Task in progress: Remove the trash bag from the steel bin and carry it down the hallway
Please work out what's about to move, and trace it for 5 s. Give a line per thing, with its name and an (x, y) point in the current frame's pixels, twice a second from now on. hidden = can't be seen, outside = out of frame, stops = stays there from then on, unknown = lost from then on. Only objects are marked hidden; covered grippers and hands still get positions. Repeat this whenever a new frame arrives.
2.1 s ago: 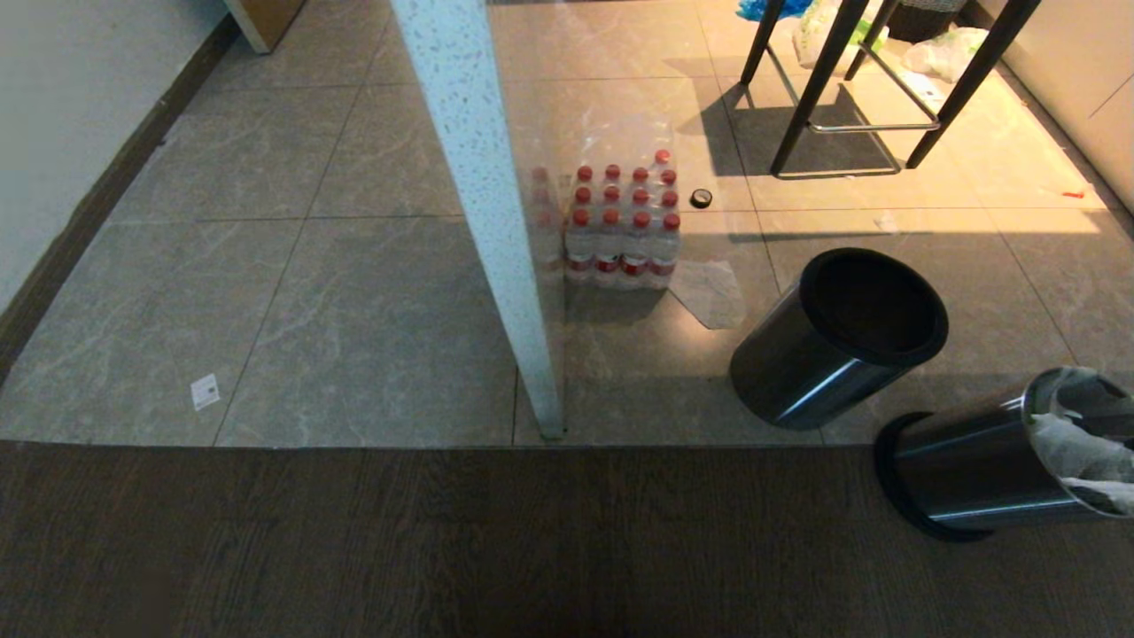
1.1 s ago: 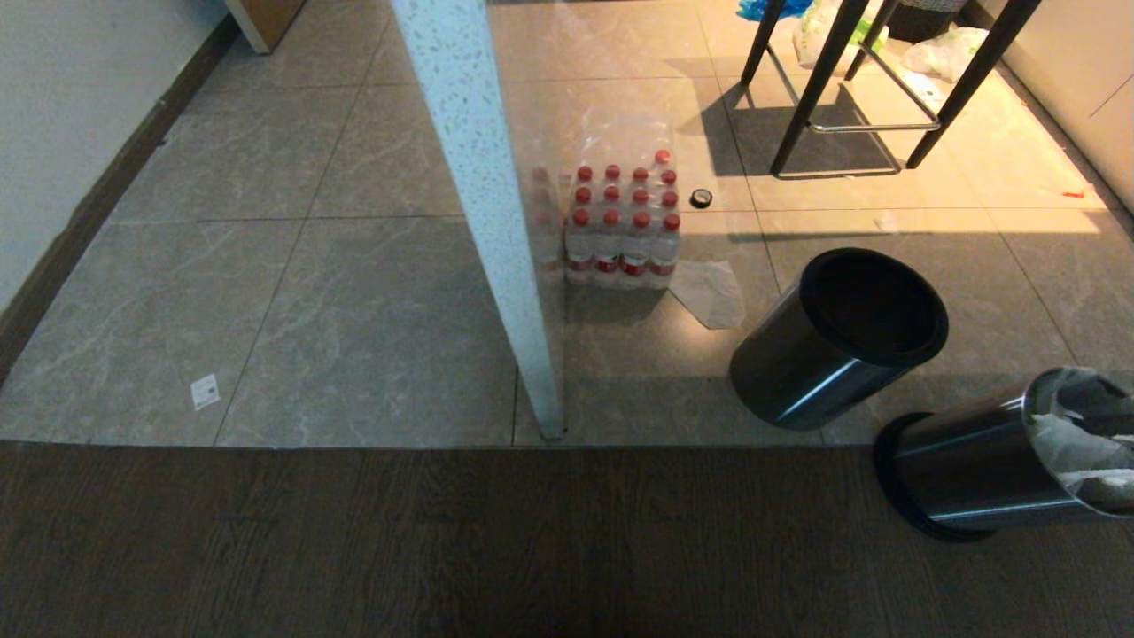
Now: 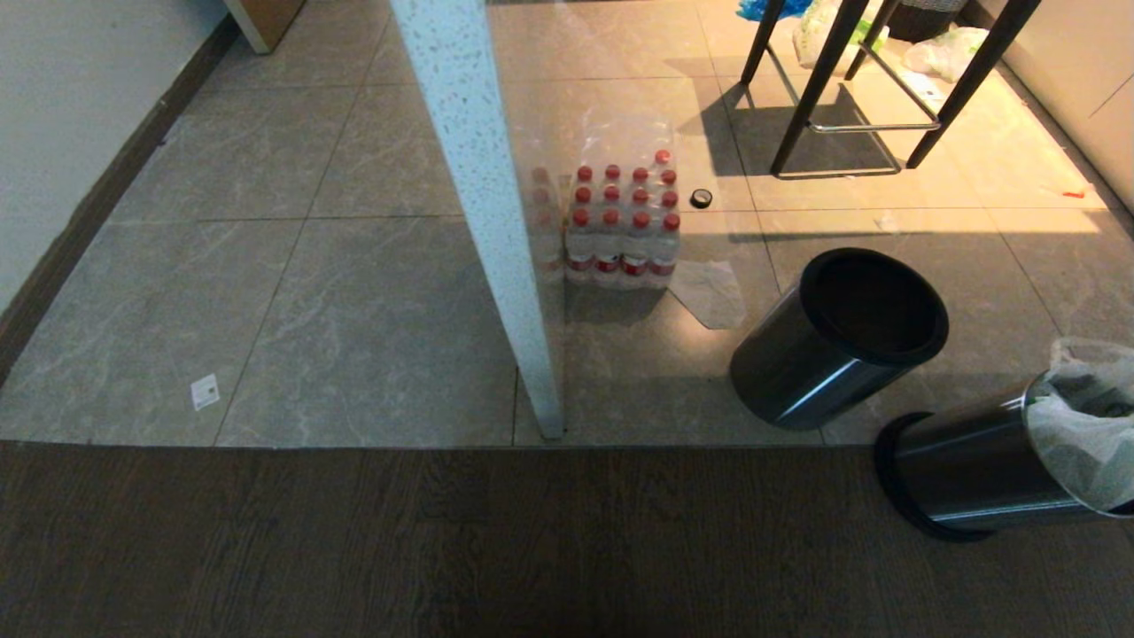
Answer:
white plastic trash bag with green print: (1084, 434) (1061, 442) (1035, 457) (1007, 479) (966, 591) (991, 605) (975, 610) (994, 612) (957, 595) (990, 615) (1049, 621)

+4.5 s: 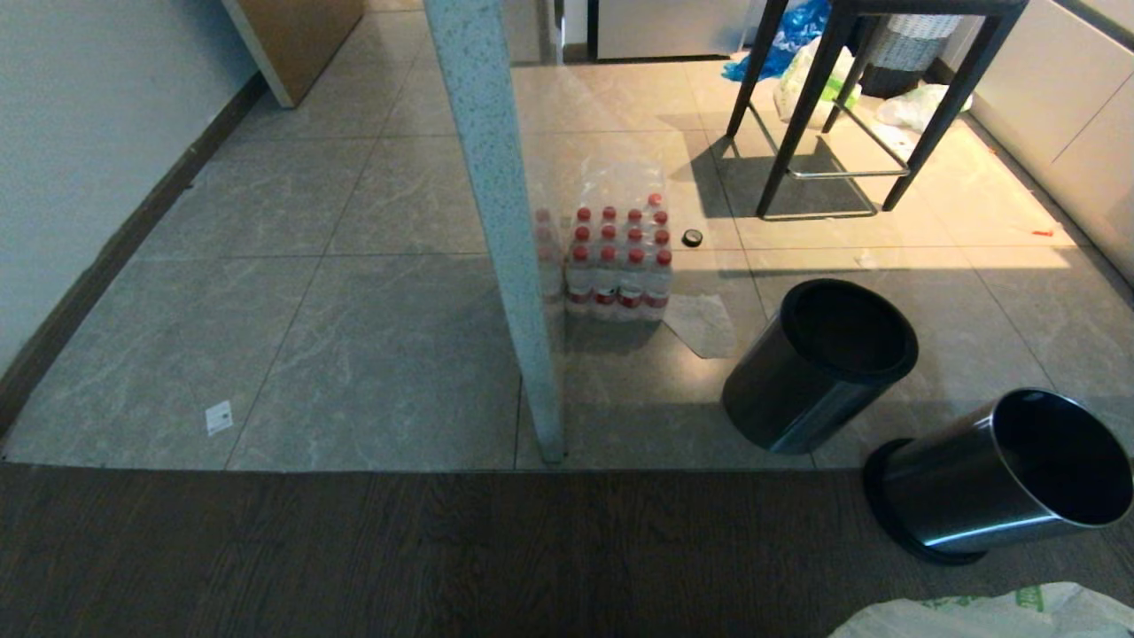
white plastic trash bag with green print: (992, 617) (1053, 621) (1089, 625) (1091, 626) (1082, 624) (1091, 623) (1105, 625) stops

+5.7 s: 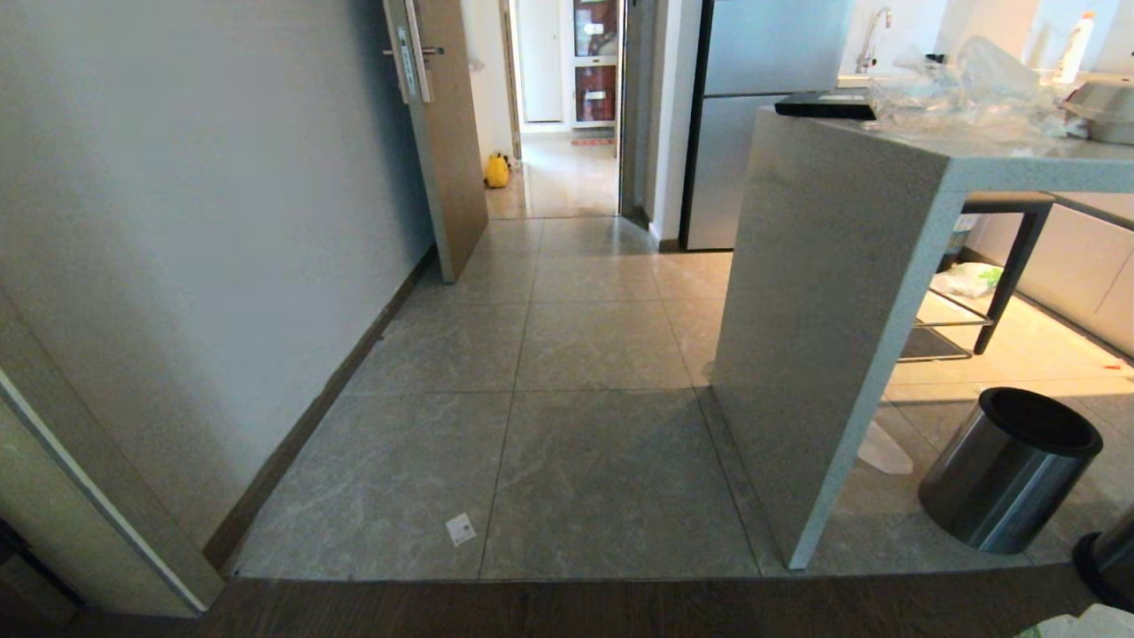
white plastic trash bag with green print: (1086, 627) (1098, 625) (1105, 625) (1104, 626) (1104, 626) (1105, 627) (1109, 629) hidden hidden hidden hidden

